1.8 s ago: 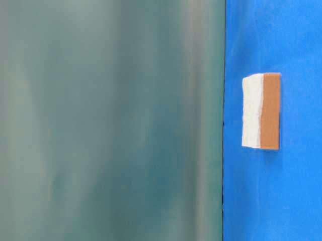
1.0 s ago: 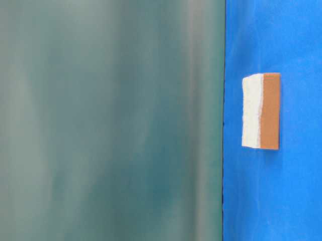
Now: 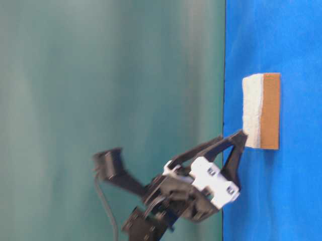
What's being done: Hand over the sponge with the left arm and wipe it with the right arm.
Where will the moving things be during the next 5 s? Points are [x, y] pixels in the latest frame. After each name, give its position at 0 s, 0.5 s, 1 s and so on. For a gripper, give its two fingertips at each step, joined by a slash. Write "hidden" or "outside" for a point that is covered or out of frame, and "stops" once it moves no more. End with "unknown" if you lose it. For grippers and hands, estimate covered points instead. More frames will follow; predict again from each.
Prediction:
orange and white sponge: [261, 111] [261, 111] [259, 112] [233, 116] [194, 123] [190, 127] [190, 127] [192, 127] [195, 128] [195, 129] [192, 123]
left gripper: [245, 133]/[224, 138] [272, 124]/[247, 129] [264, 125]/[251, 128] [235, 130]/[229, 131] [196, 140]/[190, 141] [193, 146]/[186, 146] [193, 146]/[186, 146] [194, 146]/[187, 146] [195, 146]/[187, 146] [194, 145]/[187, 146] [173, 163]/[157, 152]
right gripper: outside outside outside outside outside outside [115, 59]/[110, 56] [167, 115]/[160, 108] [194, 131]/[185, 124] [193, 128]/[188, 126] [190, 122]/[184, 120]

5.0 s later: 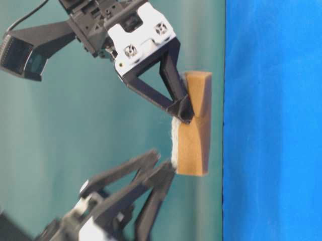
orange and white sponge: [192, 123] [201, 116] [228, 107] [316, 99] [297, 99] [269, 96] [298, 98] [315, 98] [287, 96] [282, 97] [314, 98]
left gripper: [173, 163]/[156, 152] [141, 202]/[130, 194] [114, 235]/[108, 230] stops
right gripper: [190, 122]/[184, 119] [198, 113]/[192, 111] [225, 104]/[218, 102] [315, 96]/[305, 96] [293, 98]/[284, 97] [266, 95]/[260, 94] [297, 95]/[294, 95] [313, 95]/[309, 95] [284, 95]/[275, 94] [287, 95]/[278, 94] [318, 92]/[313, 92]

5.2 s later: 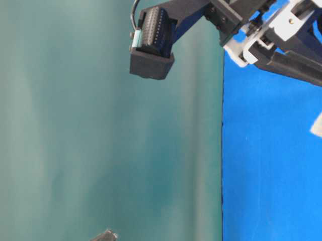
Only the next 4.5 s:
orange and white sponge: [321, 98] [295, 97] [295, 98] [297, 95] stops
right gripper: [321, 90]/[321, 90] [290, 97]/[281, 97] [291, 97]/[282, 97] [303, 96]/[280, 98] [260, 97]/[236, 99] [199, 95]/[181, 99] [159, 68]/[146, 71] [87, 0]/[81, 1] outside outside

